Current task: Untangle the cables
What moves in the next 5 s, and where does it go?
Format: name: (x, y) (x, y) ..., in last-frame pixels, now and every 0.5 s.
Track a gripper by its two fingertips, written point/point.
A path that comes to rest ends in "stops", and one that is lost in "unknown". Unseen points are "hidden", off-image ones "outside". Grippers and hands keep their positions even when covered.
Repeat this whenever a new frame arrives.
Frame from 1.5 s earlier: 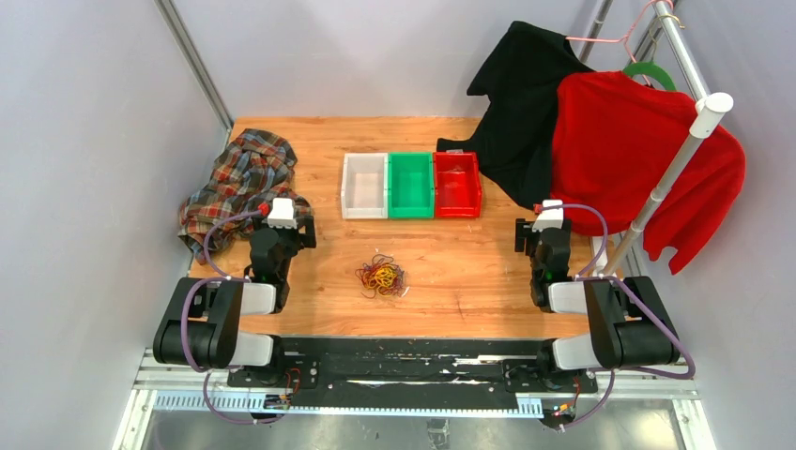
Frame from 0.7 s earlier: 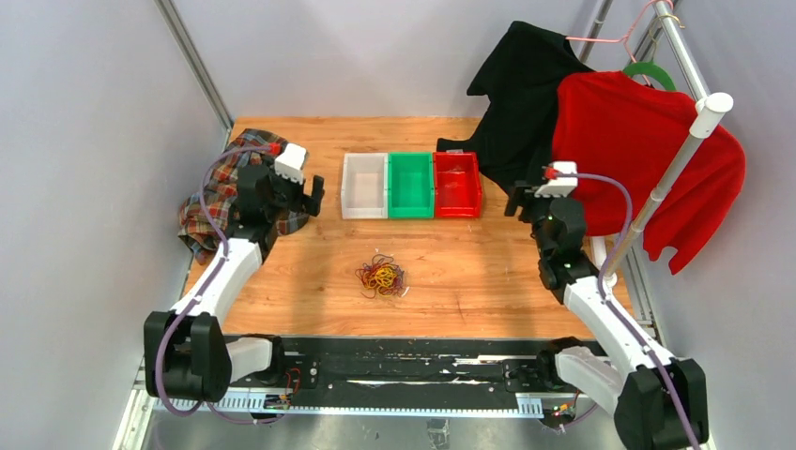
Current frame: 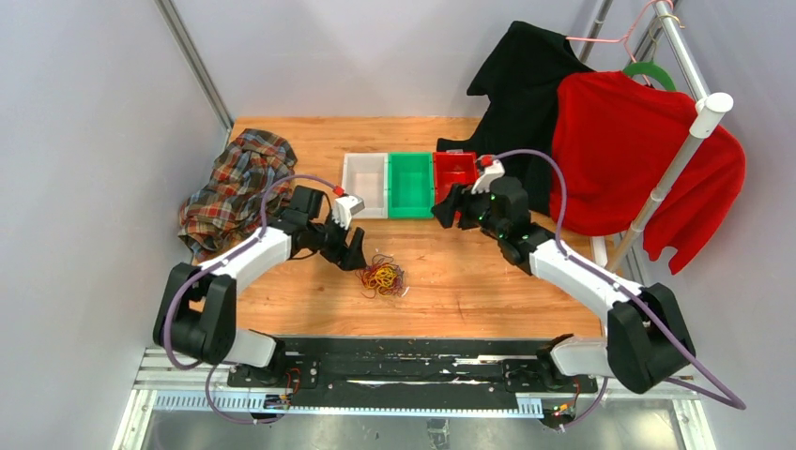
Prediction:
tangled red and yellow cable bundle: (382, 276) (382, 276) (383, 276) (383, 276) (383, 276) (363, 261) (361, 262) (362, 260) (368, 267) (376, 277) (381, 281)
thin purple cable: (383, 272) (383, 272) (383, 272) (383, 272) (384, 272) (373, 257) (366, 259) (364, 258) (369, 255) (376, 252) (382, 257)
thin purple cable: (383, 275) (383, 275) (383, 275) (383, 275) (384, 275) (368, 258) (364, 260) (363, 259) (370, 264) (379, 271) (383, 274)
thin purple cable: (384, 276) (384, 276) (384, 276) (384, 276) (384, 276) (367, 260) (363, 261) (363, 260) (370, 266) (379, 274) (383, 277)
robot's left gripper: (350, 252)/(366, 265) (360, 257)/(371, 263) (366, 256)/(373, 260) (370, 259)/(374, 260) (372, 260)/(372, 260) (368, 244)/(368, 244) (364, 245)/(364, 245) (365, 240)/(365, 240) (366, 237)/(366, 237) (366, 205)/(366, 205) (349, 133)/(349, 133)
robot's right gripper: (433, 209)/(453, 206) (417, 241)/(437, 231) (415, 249)/(431, 240) (417, 251)/(433, 243) (419, 251)/(433, 244) (397, 253)/(420, 238) (367, 255)/(388, 237) (360, 244)/(381, 227) (359, 234)/(378, 222) (379, 245)/(395, 237) (392, 251)/(408, 244)

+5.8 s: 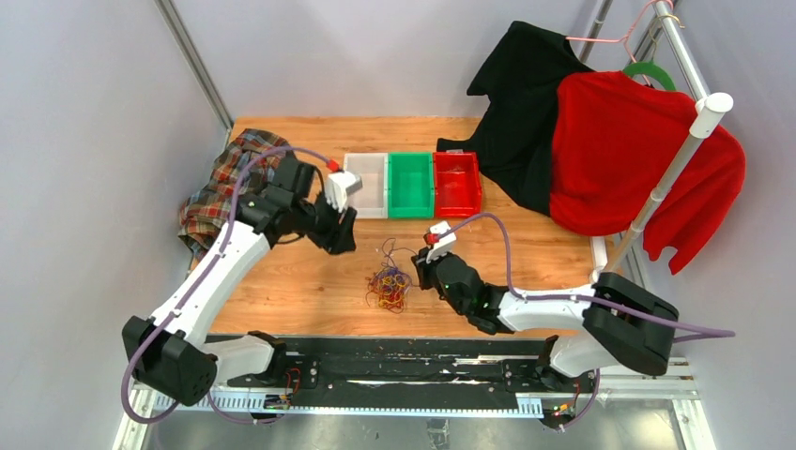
tangled red and yellow cable bundle: (388, 288) (386, 290) (386, 291) (386, 278) (388, 266) (391, 270) (386, 276) (371, 275) (366, 276) (373, 280) (402, 296)
thin purple cable: (392, 265) (389, 270) (388, 270) (380, 262) (375, 251) (373, 240) (361, 220) (345, 201) (341, 194) (326, 175) (291, 155)
thin purple cable: (391, 278) (388, 281) (387, 282) (383, 270) (382, 260) (384, 265) (385, 269) (373, 265) (364, 266) (371, 272) (399, 288)
thin purple cable: (389, 282) (387, 284) (387, 285) (385, 272) (385, 263) (387, 268) (385, 272) (373, 269) (366, 270) (373, 275) (400, 291)
robot's left gripper: (344, 236)/(356, 246) (377, 226)/(386, 251) (383, 253)/(383, 256) (377, 244)/(377, 244) (377, 220)/(377, 220) (376, 217)/(376, 217) (353, 164)/(353, 164) (321, 122)/(321, 122) (329, 128)/(329, 128) (302, 110)/(302, 110) (203, 18)/(203, 18)
robot's right gripper: (412, 257)/(412, 256) (396, 248)/(396, 248) (383, 253)/(383, 253) (391, 241)/(396, 237) (382, 235)/(390, 230) (374, 237)/(383, 232) (393, 268)/(401, 263) (393, 267)/(403, 260) (353, 254)/(368, 239) (352, 253)/(360, 245) (381, 271)/(389, 265)

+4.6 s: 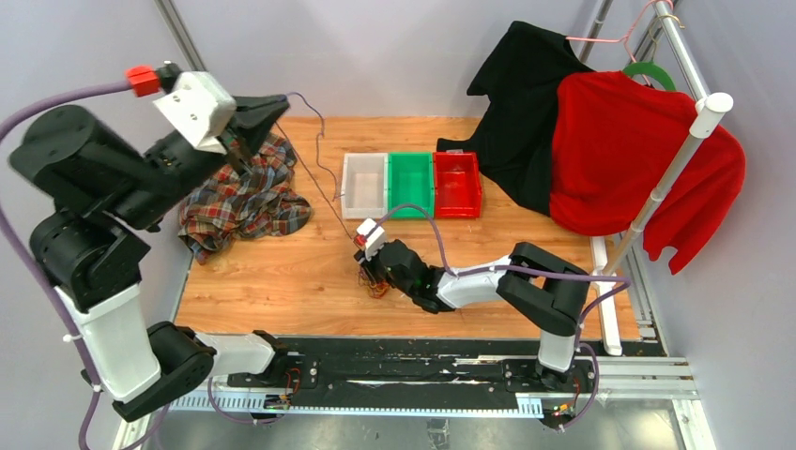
tangled red and yellow cable bundle: (374, 281) (407, 298) (415, 301) stops
thin purple cable: (322, 170) (285, 152) (304, 182) (309, 226) (338, 188) (354, 166) (357, 166) (361, 175) (363, 187) stops
thin purple cable: (373, 273) (404, 291) (411, 294) (413, 292) stops
thin purple cable: (374, 276) (405, 293) (412, 296) (414, 295) stops
robot's left gripper: (289, 99)/(289, 99) (185, 9)/(185, 9) (298, 179)/(298, 179) (301, 150)/(301, 150) (334, 93)/(334, 93) (348, 72)/(348, 72) (351, 84)/(351, 84) (357, 117)/(357, 117) (366, 157)/(366, 157) (369, 185)/(369, 185) (356, 139)/(378, 160)
robot's right gripper: (358, 258)/(364, 251) (390, 279)/(399, 270) (398, 277)/(404, 270) (394, 264)/(402, 257) (409, 241)/(417, 235) (421, 240)/(428, 236) (420, 241)/(427, 237) (424, 245)/(430, 242) (427, 243)/(432, 241) (433, 239)/(438, 237) (434, 239)/(440, 237)

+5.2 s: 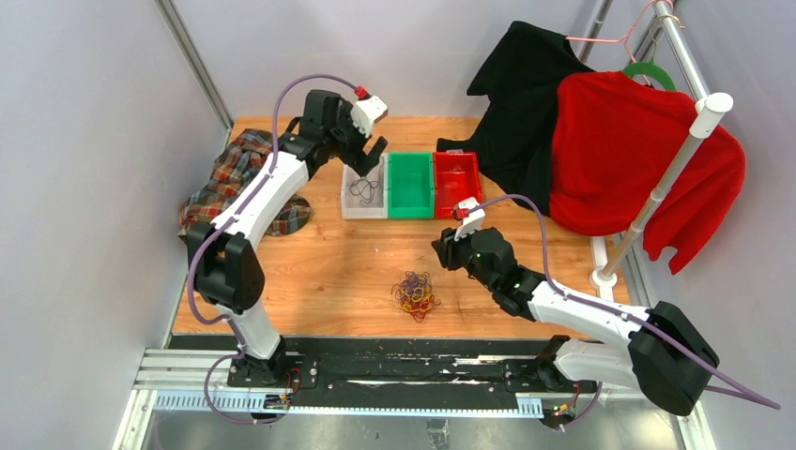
tangled red and yellow cable bundle: (415, 296) (415, 296) (415, 296) (415, 296) (410, 291) (400, 282) (393, 280) (394, 279) (393, 280) (386, 269) (388, 295)
thin purple cable: (414, 287) (414, 287) (414, 287) (414, 287) (409, 281) (399, 271) (393, 265) (393, 254) (390, 256) (383, 238) (366, 205)
thin purple cable: (414, 290) (414, 290) (414, 290) (414, 290) (410, 286) (400, 277) (393, 273) (394, 270) (393, 269) (387, 261) (386, 279)
robot's left gripper: (356, 139)/(379, 162) (374, 199)/(386, 222) (404, 257)/(412, 276) (419, 270)/(425, 283) (420, 267)/(420, 267) (410, 261)/(410, 261) (403, 245)/(403, 245) (397, 230)/(397, 230) (396, 222)/(396, 222) (393, 189)/(393, 189) (375, 125)/(375, 125)
robot's right gripper: (433, 242)/(440, 238) (431, 247)/(441, 242) (440, 258)/(448, 254) (450, 267)/(457, 264) (445, 277)/(453, 272) (417, 270)/(429, 262) (399, 258)/(412, 249) (400, 258)/(414, 247) (385, 234)/(400, 226) (379, 240)/(393, 232) (383, 252)/(396, 246)

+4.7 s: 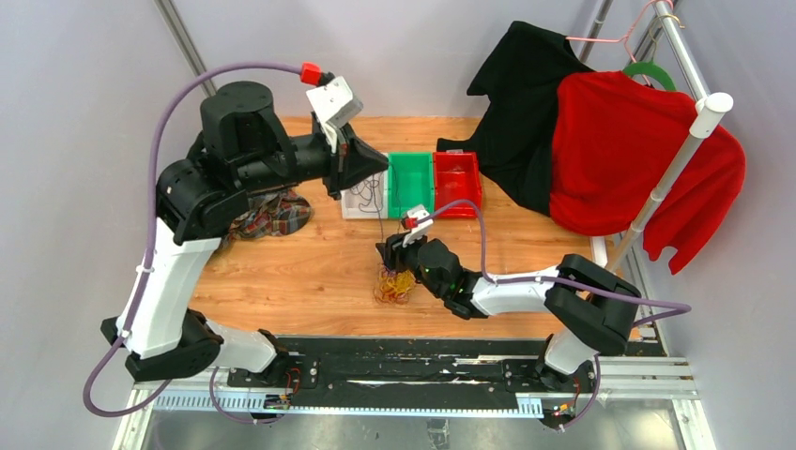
tangled red and yellow cable bundle: (394, 286) (382, 303) (372, 317) (372, 317) (372, 317) (372, 317) (372, 317) (374, 315) (377, 313) (390, 304) (396, 301)
thin purple cable: (381, 224) (353, 186) (332, 153) (331, 142) (320, 143) (317, 139) (317, 128) (333, 128) (355, 133) (354, 140) (362, 169)
thin purple cable: (392, 271) (380, 286) (371, 298) (371, 298) (367, 295) (365, 291) (377, 287) (396, 281) (415, 274) (434, 267) (440, 265)
robot's left gripper: (389, 163)/(389, 163) (342, 74)/(342, 74) outside outside outside outside outside outside outside (362, 79)/(362, 79) (372, 118)/(372, 118)
robot's right gripper: (377, 243)/(390, 236) (398, 269)/(410, 263) (401, 261)/(414, 254) (355, 250)/(368, 239) (366, 253)/(385, 234) (335, 256)/(351, 235) (366, 261)/(366, 261) (421, 267)/(422, 267) (430, 251)/(430, 251) (454, 234)/(454, 234) (461, 233)/(461, 233)

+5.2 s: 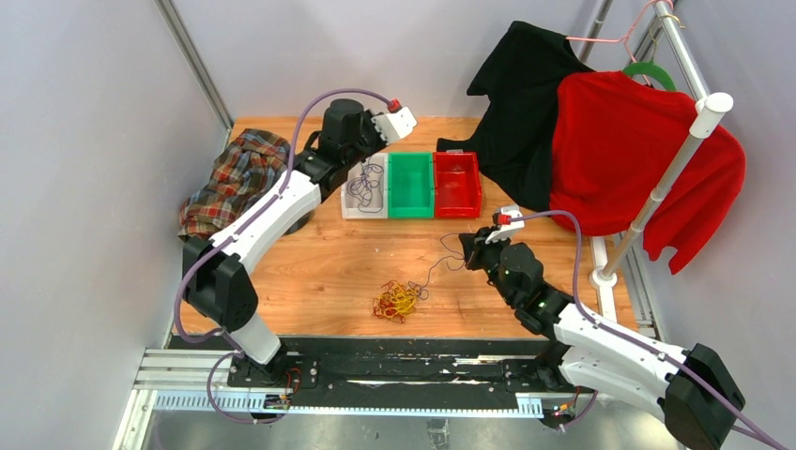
thin purple cable: (440, 265) (440, 265) (440, 263) (437, 259) (428, 267) (426, 266) (416, 242) (402, 215) (389, 189) (365, 164) (306, 70)
robot's left gripper: (372, 129)/(372, 129) (371, 156)/(371, 156) (367, 164)/(375, 175) (371, 142)/(389, 171) (420, 202)/(425, 232) (428, 230)/(429, 232) (417, 202)/(417, 202) (409, 183)/(409, 183) (377, 107)/(377, 107) (319, 18)/(319, 18) outside
robot's right gripper: (461, 234)/(461, 233) (461, 235)/(461, 235) (460, 231)/(460, 231) (453, 226)/(453, 226) (438, 223)/(439, 223) (432, 224)/(432, 224) (433, 228)/(449, 222) (391, 247)/(409, 237) (381, 262)/(398, 254) (388, 277)/(401, 270) (407, 285)/(413, 282)

